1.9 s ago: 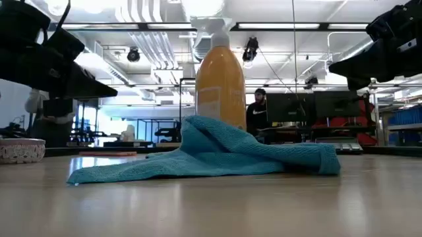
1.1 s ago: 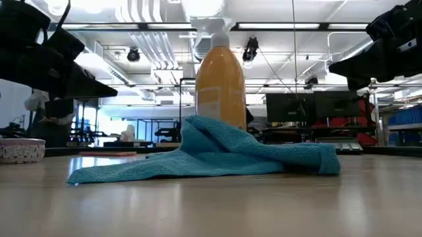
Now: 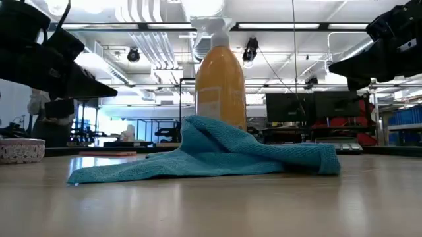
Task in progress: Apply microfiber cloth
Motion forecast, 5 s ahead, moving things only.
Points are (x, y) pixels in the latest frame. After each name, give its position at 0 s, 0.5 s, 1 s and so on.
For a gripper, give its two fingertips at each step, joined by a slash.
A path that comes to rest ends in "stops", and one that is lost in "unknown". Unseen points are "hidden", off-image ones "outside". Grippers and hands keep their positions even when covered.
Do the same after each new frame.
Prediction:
pink phone: (108, 153) (108, 153) (108, 153) (108, 153) (108, 153) (108, 153) (108, 153) (123, 153) (141, 153) (156, 153) (156, 153)
left gripper: (117, 93)/(115, 94) (119, 84)/(117, 86) (123, 67)/(121, 69) (125, 75)/(123, 84) (121, 102)/(112, 107) (113, 117)/(106, 118) (106, 131)/(99, 129) (123, 136)/(117, 135) (146, 139)/(141, 138) (162, 140)/(157, 140) (147, 138)/(143, 138)
right gripper: (328, 67)/(330, 70) (328, 67)/(330, 70) (328, 67)/(330, 70) (326, 47)/(328, 50) (322, 35)/(324, 38) (312, 46)/(314, 48) (303, 56)/(305, 59) (288, 70)/(290, 72) (271, 83)/(274, 85) (253, 99)/(255, 101) (226, 124)/(229, 125)

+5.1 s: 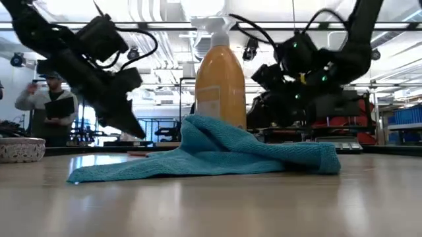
teal microfiber cloth: (214, 153) (214, 153) (206, 156) (198, 160) stops
orange spray bottle: (220, 97) (219, 94) (218, 86) (222, 80) stops
left gripper: (144, 137)/(140, 138) (131, 153)/(127, 154) (128, 156)/(124, 156) (132, 155)/(128, 155) (150, 155)/(146, 154) (164, 154)/(160, 154) (176, 154)/(172, 153) (187, 154)/(183, 153) (194, 153)/(190, 152) (197, 152)/(193, 152) (199, 151)/(195, 151)
right gripper: (221, 129)/(224, 130) (215, 124)/(219, 125) (221, 120)/(225, 122) (237, 116)/(240, 118) (241, 124)/(244, 126) (245, 132)/(245, 132) (250, 139)/(243, 136) (254, 146)/(241, 140) (255, 149)/(240, 143) (255, 149)/(238, 144) (252, 147)/(235, 144)

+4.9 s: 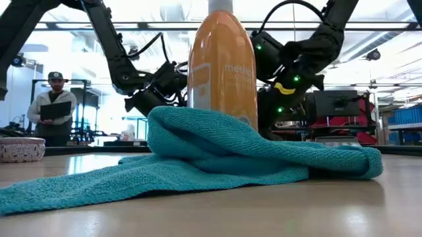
pink phone: hidden hidden hidden hidden (250, 121) (262, 103) (279, 87) (276, 79) (249, 72) (222, 64) (211, 60)
left gripper: (199, 151)/(195, 151) (199, 151)/(195, 151) (199, 151)/(195, 151) (189, 149)/(185, 149) (179, 147)/(175, 147) (173, 141)/(169, 141) (181, 112)/(177, 113) (179, 74)/(175, 76) (193, 54)/(188, 60) (207, 34)/(201, 43) (211, 21)/(206, 35)
right gripper: (254, 149)/(236, 145) (244, 142)/(231, 140) (234, 135)/(226, 135) (239, 131)/(233, 130) (245, 127)/(241, 125) (257, 110)/(256, 107) (274, 93)/(273, 90) (271, 84)/(270, 81) (246, 75)/(246, 72) (222, 67)/(222, 64) (212, 62)/(212, 59)

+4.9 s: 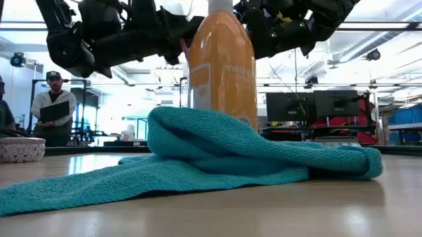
teal microfiber cloth: (198, 160) (198, 160) (198, 160) (198, 160) (198, 160) (198, 160) (198, 160) (196, 160) (193, 160) (183, 161) (183, 161)
orange spray bottle: (222, 80) (222, 80) (222, 80) (222, 80) (222, 80) (222, 80) (222, 80) (219, 80) (213, 79) (203, 77) (205, 78)
pink phone: (211, 60) (211, 60) (211, 60) (205, 57) (199, 54) (193, 51) (157, 76) (150, 83) (144, 89) stops
left gripper: (211, 20)/(206, 36) (212, 24)/(207, 32) (212, 25)/(208, 29) (204, 22)/(204, 26) (196, 18)/(199, 23) (189, 14)/(195, 20) (166, 42)/(164, 44) (160, 49)/(158, 51) (155, 55)/(154, 57) stops
right gripper: (212, 62)/(212, 59) (212, 62)/(213, 59) (212, 63)/(214, 55) (214, 58)/(216, 52) (216, 53)/(219, 48) (218, 47)/(221, 45) (231, 32)/(236, 40) (234, 48)/(240, 53) (236, 58)/(243, 63) (232, 42)/(240, 52) (217, 22)/(225, 27)

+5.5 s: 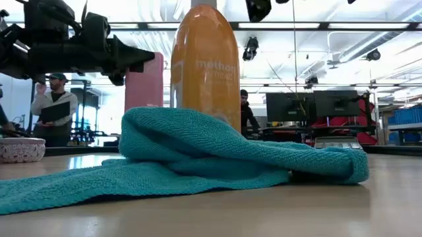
teal microfiber cloth: (183, 161) (183, 161) (183, 161) (183, 162) (183, 162) (183, 163) (183, 163) (175, 162) (165, 162) (162, 161) (162, 161)
orange spray bottle: (205, 78) (207, 75) (205, 76) (201, 78) (195, 75) (202, 82) (203, 85) (191, 82) (177, 77) (172, 75) (172, 75)
left gripper: (155, 55)/(154, 57) (155, 53)/(154, 55) (155, 50)/(154, 52) (155, 50)/(154, 52) (155, 50)/(154, 52) (155, 50)/(154, 52) (156, 54)/(155, 56) (157, 55)/(155, 57) (157, 55)/(156, 57) (161, 47)/(159, 49) (164, 41)/(163, 43)
right gripper: (208, 0)/(214, 0) (206, 0)/(212, 0) (206, 0)/(212, 0) outside (188, 0)/(195, 0) (213, 25)/(218, 27) (231, 73)/(235, 76) (229, 80)/(233, 83) (222, 76)/(226, 79) (213, 49)/(217, 52) (201, 26)/(205, 30)

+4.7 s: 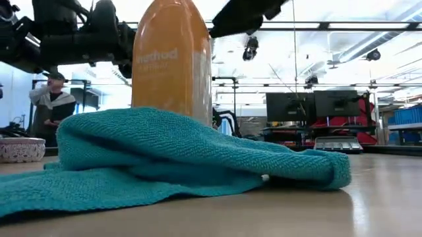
left gripper: (163, 42)/(162, 44) (165, 40)/(163, 42) (167, 37)/(165, 39) (174, 25)/(172, 27) (178, 9)/(177, 11) (176, 7)/(174, 9) (174, 4)/(172, 6) stops
right gripper: (208, 32)/(212, 36) (196, 22)/(200, 26) (183, 12)/(188, 17) (176, 9)/(181, 14) stops

